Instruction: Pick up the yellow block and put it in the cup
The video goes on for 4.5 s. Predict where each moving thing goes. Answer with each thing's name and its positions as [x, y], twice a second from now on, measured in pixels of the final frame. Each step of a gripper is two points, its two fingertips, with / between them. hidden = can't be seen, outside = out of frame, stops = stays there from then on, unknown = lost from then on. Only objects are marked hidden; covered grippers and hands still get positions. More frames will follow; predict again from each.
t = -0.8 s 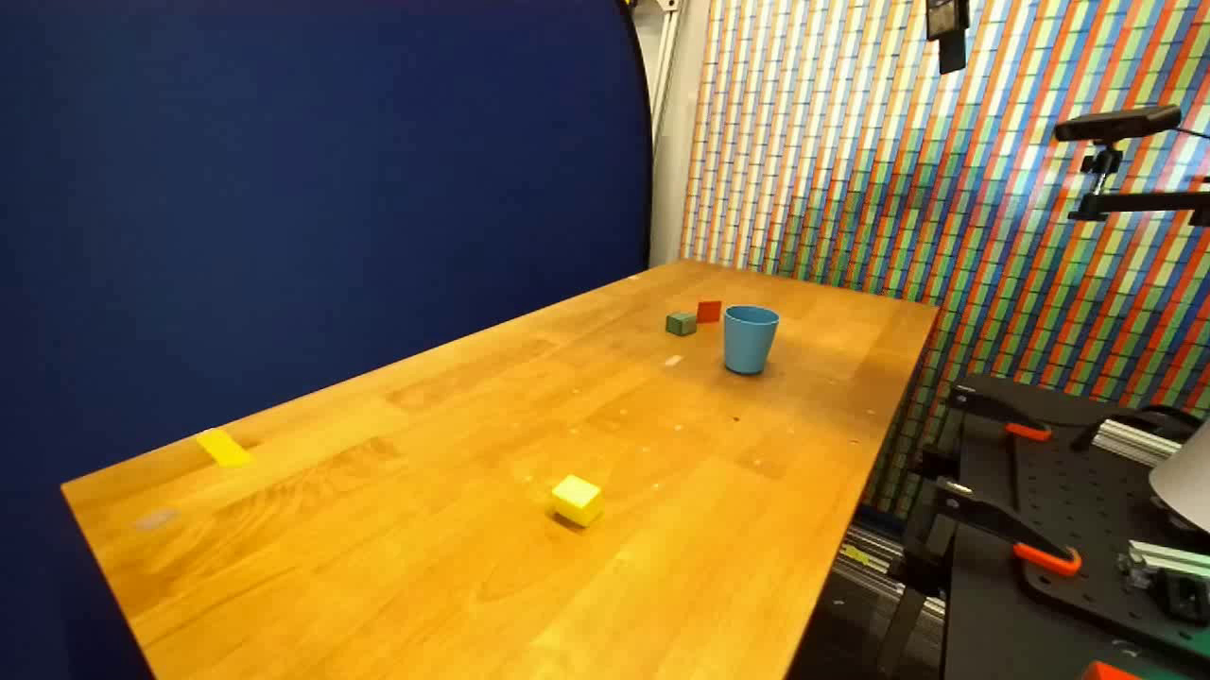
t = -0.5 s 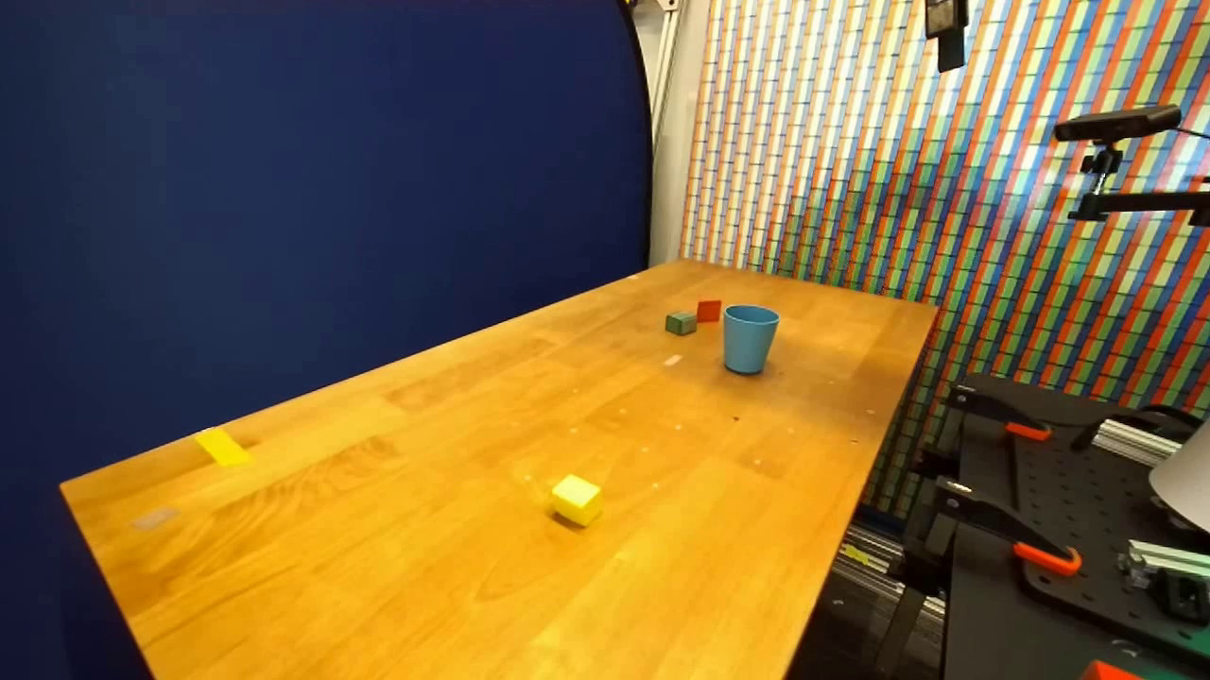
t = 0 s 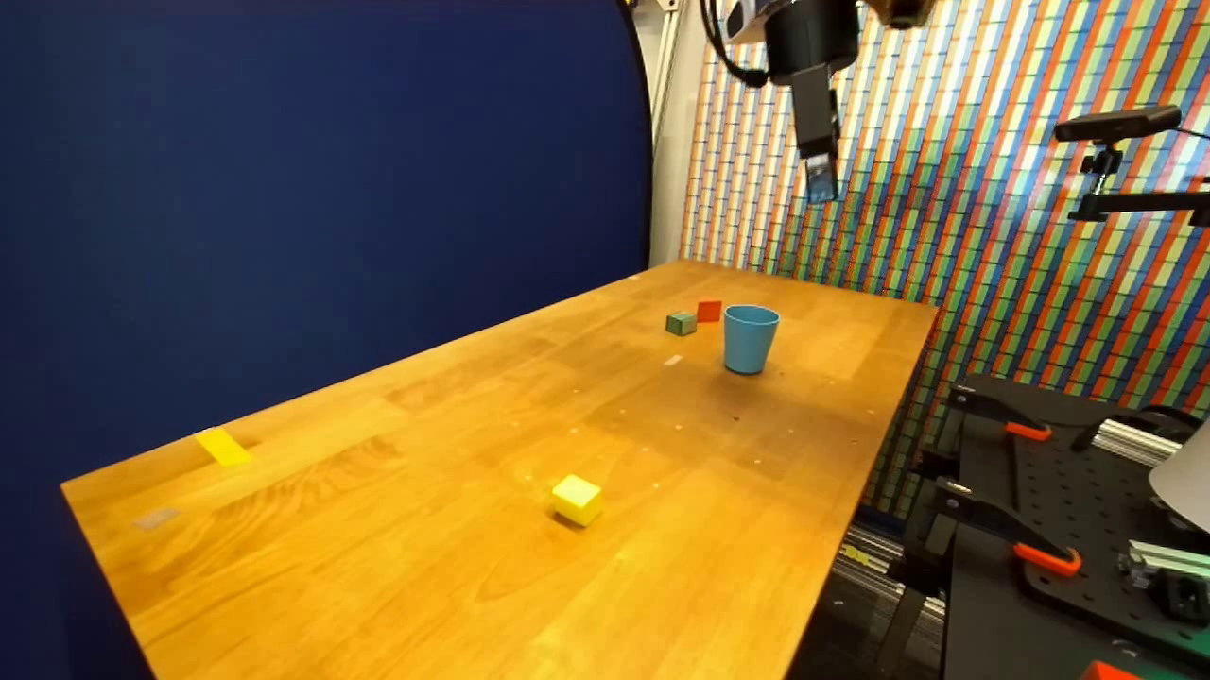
yellow block: [577, 501] [577, 501] [577, 501] [577, 501] [577, 501] [597, 451] [671, 297] [704, 293] [737, 290] [768, 287]
gripper: [828, 199]/[824, 202] [714, 356]/[713, 388] [652, 439]/[648, 488] [617, 488]/[608, 547] [582, 512]/[575, 558] [602, 456]/[594, 478] [675, 305]/[662, 319] [764, 256]/[748, 266] [778, 276]/[761, 285] [778, 295]/[760, 305]

